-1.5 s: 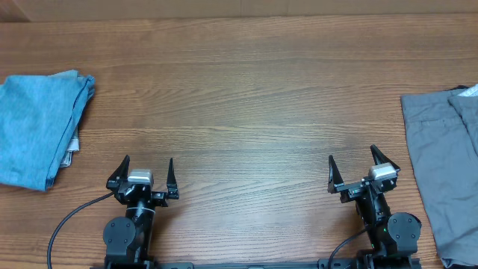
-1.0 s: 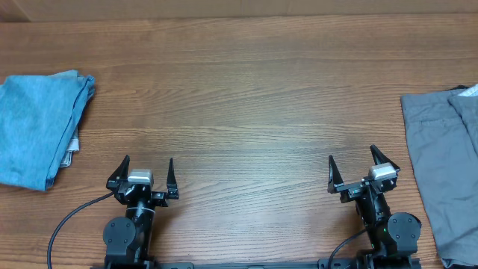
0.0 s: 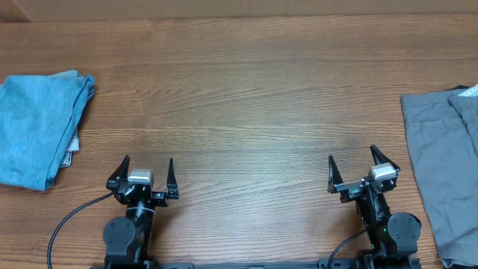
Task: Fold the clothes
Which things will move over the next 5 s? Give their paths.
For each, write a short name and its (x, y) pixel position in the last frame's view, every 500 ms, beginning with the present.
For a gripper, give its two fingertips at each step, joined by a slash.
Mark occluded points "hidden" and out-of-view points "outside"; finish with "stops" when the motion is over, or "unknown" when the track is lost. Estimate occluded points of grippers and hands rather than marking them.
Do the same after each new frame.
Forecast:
grey shorts: (450, 169) (450, 169) (450, 169) (450, 169) (450, 169) (450, 169) (450, 169) (450, 169) (451, 169) (456, 141) (379, 123)
robot's right gripper: (330, 156)/(370, 146) (330, 156)/(370, 146) (318, 165)/(355, 143) (390, 121)/(446, 111) (380, 77)/(426, 91) (416, 75)/(448, 92) (402, 94)/(430, 108) (400, 100)/(418, 111) (413, 108)/(413, 108) outside (327, 4)/(328, 4)

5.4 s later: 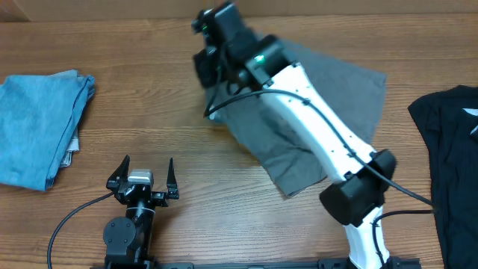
grey shorts: (300, 111) (238, 124) (151, 94) (194, 100) (215, 105) (217, 105) (217, 105) (217, 105) (217, 105) (218, 104) (221, 94)
robot's left gripper: (129, 157)/(170, 160) (129, 157)/(170, 160) (129, 157)/(170, 160) (129, 157)/(170, 160) (129, 157)/(170, 160) (138, 158)/(180, 167) (168, 155)/(200, 149) (163, 168)/(197, 155) (170, 177)/(198, 165) (184, 164)/(184, 164) (127, 84)/(127, 84)
robot's right gripper: (203, 67)/(203, 67) (153, 65)/(154, 65) outside (252, 7)/(252, 7) (284, 57)/(284, 57) (287, 55)/(287, 55) (290, 52)/(290, 52) (290, 51)/(290, 51) (290, 51)/(290, 51) (292, 51)/(292, 51) (344, 29)/(344, 29)

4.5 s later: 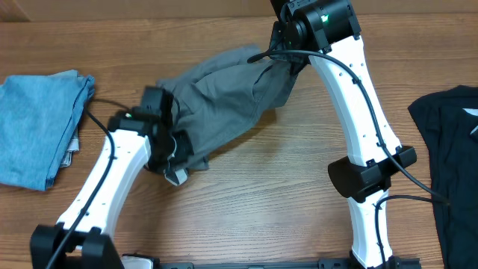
grey shorts: (218, 104) (221, 94) (223, 85) (220, 60) (265, 118) (172, 9) (198, 45) (225, 81) (243, 106) (242, 108) (240, 110)
robot's left gripper: (184, 164)/(184, 164) (127, 84)/(127, 84) (65, 49)/(65, 49) (30, 23)/(30, 23) (89, 86)/(89, 86) outside (140, 75)/(140, 75) (171, 84)/(172, 84) (165, 129)/(167, 128) (162, 169)/(181, 169) (151, 100)/(191, 94)
robot's right gripper: (292, 51)/(292, 51) (344, 29)/(344, 29) (405, 14)/(405, 14) outside (432, 27)/(432, 27) outside (317, 58)/(317, 58) (328, 96)/(328, 96) (323, 111)/(334, 114) (324, 105)/(329, 106) (310, 48)/(333, 51)

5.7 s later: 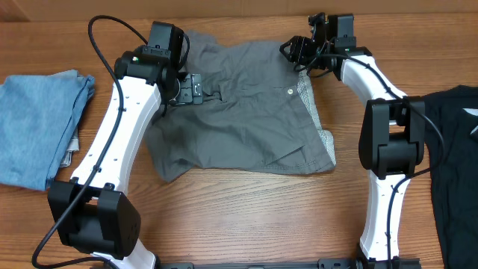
grey shorts: (240, 110) (241, 110) (241, 109) (242, 108) (243, 106) (243, 106) (243, 106) (241, 104) (236, 100) stops
robot's left gripper: (155, 98)/(193, 95) (150, 100)/(189, 97) (150, 100)/(189, 98) (150, 100)/(189, 97) (160, 74)/(183, 65) (172, 65)/(190, 63) (177, 73)/(183, 72) (151, 79)/(151, 79) (137, 85)/(138, 85) (131, 73)/(153, 63) (135, 113)/(163, 98)
robot's right gripper: (282, 49)/(295, 54) (297, 47)/(307, 54) (291, 53)/(300, 59) (312, 46)/(312, 46) (314, 51)/(314, 51) (315, 54)/(315, 54) (315, 55)/(315, 55) (318, 56)/(318, 56) (321, 57)/(321, 57) (316, 53)/(340, 63) (319, 115)/(328, 118)

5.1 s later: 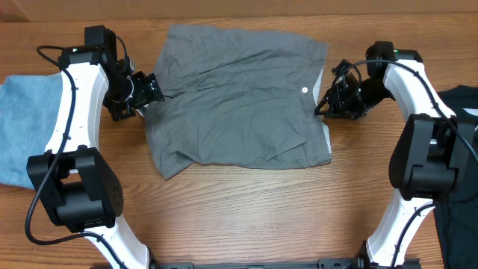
grey shorts: (235, 99) (235, 99) (236, 99) (237, 98) (238, 98) (241, 98) (245, 98) (248, 98) stops
robot's left gripper: (135, 114)/(163, 99) (124, 119)/(157, 104) (143, 129)/(169, 115) (149, 122)/(149, 122) (141, 126)/(167, 116) (124, 129)/(151, 118) (121, 110)/(151, 98) (189, 117)/(204, 114) (180, 128)/(202, 126) (166, 112)/(199, 108) (174, 156)/(209, 151)
robot's right gripper: (316, 113)/(324, 115) (314, 119)/(314, 119) (314, 116)/(314, 116) (317, 113)/(318, 113) (328, 114)/(328, 114) (330, 116)/(330, 116) (326, 98)/(348, 105) (302, 111)/(302, 111) (312, 120)/(315, 120) (319, 105)/(332, 111) (335, 142)/(355, 154)

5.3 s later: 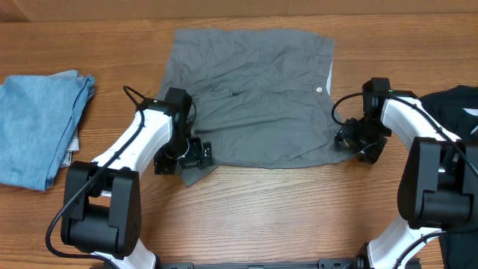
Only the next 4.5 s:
grey shorts: (252, 100) (252, 101) (250, 103) (259, 105) (258, 103) (254, 98) (255, 93) (257, 90) stops
robot's left gripper: (174, 173)/(208, 167) (179, 182)/(197, 178) (177, 183)/(178, 183) (172, 172)/(173, 172) (168, 151)/(168, 151) (167, 89)/(168, 89) (175, 74)/(178, 75) (176, 59)/(182, 59) (158, 62)/(191, 64) (172, 64)/(204, 64)
robot's right gripper: (339, 146)/(360, 160) (343, 149)/(351, 155) (345, 158)/(345, 158) (359, 154)/(359, 154) (366, 142)/(366, 142) (365, 106)/(365, 106) (356, 90)/(356, 90) (355, 77)/(355, 78) (337, 66)/(355, 78) (316, 65)/(334, 66)

